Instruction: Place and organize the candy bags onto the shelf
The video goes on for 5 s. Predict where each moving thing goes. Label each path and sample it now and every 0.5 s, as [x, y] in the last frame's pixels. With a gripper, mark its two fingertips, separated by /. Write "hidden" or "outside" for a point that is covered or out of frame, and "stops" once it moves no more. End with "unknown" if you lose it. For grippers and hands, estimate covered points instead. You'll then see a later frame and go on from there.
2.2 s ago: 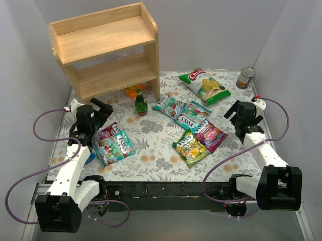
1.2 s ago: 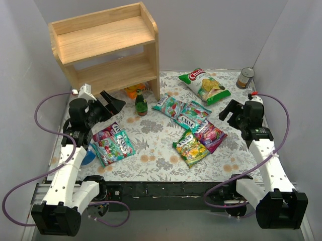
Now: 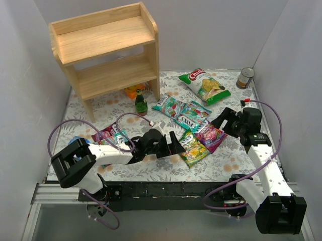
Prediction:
yellow-green candy bag: [191, 148] [191, 148] [191, 148] [189, 146] [187, 127] [177, 95] [158, 62] [139, 39] [127, 33] [124, 32] [125, 31]
robot's left gripper: [172, 153]/[185, 150] [178, 156]/[189, 149] [181, 154]/[185, 152] [178, 152]/[179, 152] [184, 128]/[184, 128] [176, 95]/[177, 95] [161, 55]/[162, 55] [137, 34]/[138, 34] [118, 26]/[119, 26] [108, 29]/[109, 29] [111, 30]/[111, 29]

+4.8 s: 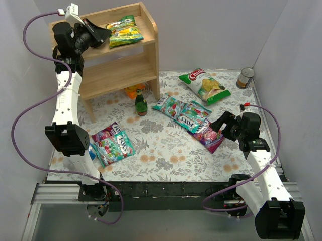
yellow-green candy bag: [124, 32] [126, 30] [132, 28] stops
purple candy bag: [208, 136] [208, 136] [208, 136] [208, 136] [208, 136] [208, 136] [208, 136] [206, 135] [191, 140] [184, 140] [182, 140]
robot's left gripper: [110, 31]/[111, 31] [113, 28]/[113, 28] [120, 26]/[122, 25] [108, 27]/[121, 20] [110, 36]/[122, 29] [140, 88]/[150, 90] [154, 137]/[165, 134] [165, 145]/[176, 141] [170, 146]/[180, 141] [173, 147]/[181, 142] [175, 144]/[179, 142]
robot's right gripper: [210, 125]/[221, 130] [210, 126]/[221, 132] [210, 126]/[221, 132] [210, 128]/[221, 134] [211, 128]/[223, 134] [212, 129]/[224, 136] [216, 130]/[228, 137] [213, 126]/[225, 131] [197, 132]/[208, 134] [189, 141]/[200, 145] [190, 144]/[199, 148]

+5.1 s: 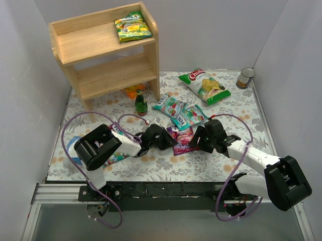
purple candy bag: [182, 140] [178, 140] [170, 119] [167, 93] [145, 39] [117, 19] [92, 22] [89, 33] [96, 36] [100, 39] [102, 37]
robot's left gripper: [176, 143]/[177, 142] [171, 141]/[172, 141] [167, 120]/[168, 120] [164, 95]/[165, 95] [145, 42]/[146, 42] [119, 22]/[120, 22] [95, 22]/[96, 22] [81, 36]/[82, 35] [90, 40]/[91, 39] [94, 38]/[94, 38] [91, 34]/[96, 30]
robot's right gripper: [189, 144]/[199, 148] [193, 139]/[205, 144] [197, 131]/[212, 137] [198, 131]/[212, 137] [197, 131]/[212, 137] [197, 131]/[211, 136] [196, 130]/[211, 136] [195, 130]/[209, 136] stops

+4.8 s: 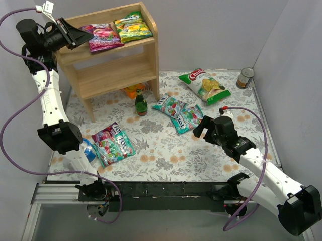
teal Fox's candy bag: [188, 118] [188, 118] [188, 118] [188, 118] [188, 118] [188, 118] [188, 118] [188, 118] [187, 118] [191, 121] [193, 125]
robot's left gripper: [93, 35]/[93, 34] [92, 33]/[103, 27] [90, 39]/[107, 31] [81, 43]/[95, 34] [87, 41]/[91, 39] [82, 42]/[97, 34] [81, 48]/[99, 41] [111, 97]/[123, 94] [124, 125]/[133, 120] [126, 128]/[135, 122] [138, 133]/[146, 127]
robot's right gripper: [194, 131]/[208, 136] [194, 132]/[208, 137] [193, 132]/[207, 138] [193, 134]/[207, 139] [193, 133]/[206, 138] [191, 129]/[205, 134] [190, 127]/[203, 133] [188, 126]/[201, 132] [191, 121]/[196, 126] [199, 126]/[199, 126] [201, 123]/[201, 123]

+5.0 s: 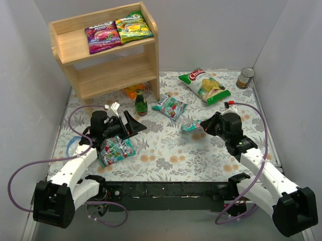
teal Fox's candy bag: [193, 126] [185, 126] [180, 143] [182, 147] [182, 134] [174, 112] [143, 59] [119, 34] [77, 33] [73, 31] [72, 30]
robot's left gripper: [138, 133]/[146, 127] [153, 135]/[159, 133] [167, 138]/[167, 143] [178, 144]/[176, 147] [177, 139]/[178, 140] [168, 112]/[170, 113] [136, 59]/[139, 60] [113, 33]/[116, 33] [69, 33]/[71, 32] [69, 31]/[70, 31] [65, 31]/[67, 31]
robot's right gripper: [201, 123]/[201, 123] [191, 125]/[191, 125] [189, 140]/[189, 140] [191, 145]/[191, 145] [191, 144]/[191, 143] [193, 126]/[203, 119] [195, 123]/[206, 120] [196, 123]/[207, 120] [195, 124]/[206, 122] [194, 126]/[204, 124] [191, 126]/[201, 124]

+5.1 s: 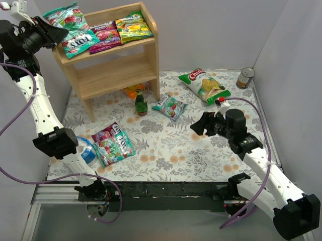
robot's left gripper: [64, 30]/[67, 30] [50, 27]/[63, 24] [38, 24]/[52, 19] [61, 20]/[66, 15] [72, 13]/[75, 9] [73, 23]/[75, 20] [79, 30]/[80, 28] [77, 37]/[78, 35] [55, 14]/[58, 9] [56, 27]/[59, 23] [65, 29]/[67, 26]
robot's right gripper: [191, 126]/[200, 124] [189, 127]/[198, 126] [189, 128]/[198, 127] [189, 131]/[197, 130] [188, 133]/[197, 133] [188, 135]/[196, 135] [187, 135]/[195, 135] stops

